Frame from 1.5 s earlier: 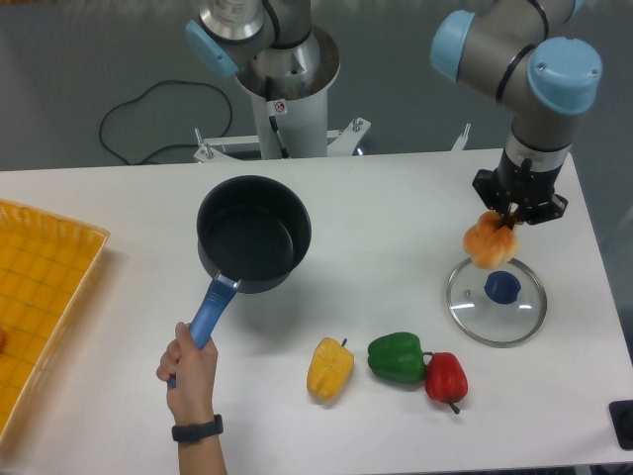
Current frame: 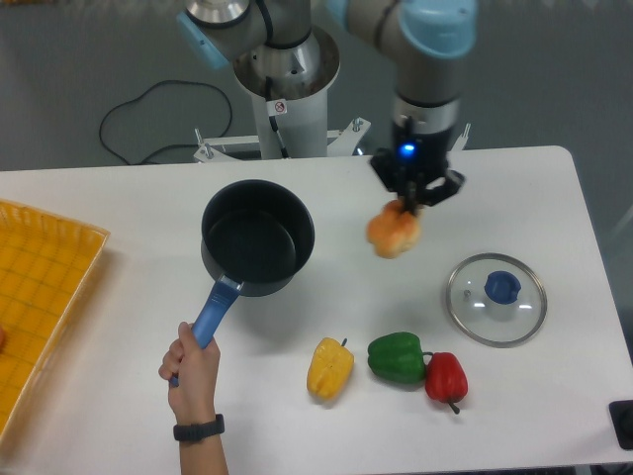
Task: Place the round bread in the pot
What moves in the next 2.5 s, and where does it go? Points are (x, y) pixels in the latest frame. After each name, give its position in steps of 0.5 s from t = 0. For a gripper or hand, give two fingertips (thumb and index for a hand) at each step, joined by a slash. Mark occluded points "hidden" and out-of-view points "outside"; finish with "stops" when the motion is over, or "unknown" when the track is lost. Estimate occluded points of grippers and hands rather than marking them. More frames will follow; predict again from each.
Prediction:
round bread: (394, 230) (315, 236) (284, 232) (309, 240) (295, 255) (305, 255)
black pot with blue handle: (254, 247) (255, 247) (253, 248) (256, 250) (264, 258) (277, 262)
human hand: (212, 338)/(184, 324) (213, 338)/(185, 324) (210, 338)/(181, 325) (214, 339)/(185, 326) (220, 343)/(192, 328) (232, 343)/(205, 330)
gripper: (411, 212)/(411, 212) (332, 220)/(332, 220) (312, 217)/(290, 207) (320, 219)/(271, 197) (286, 225)/(240, 203) (324, 225)/(275, 205)

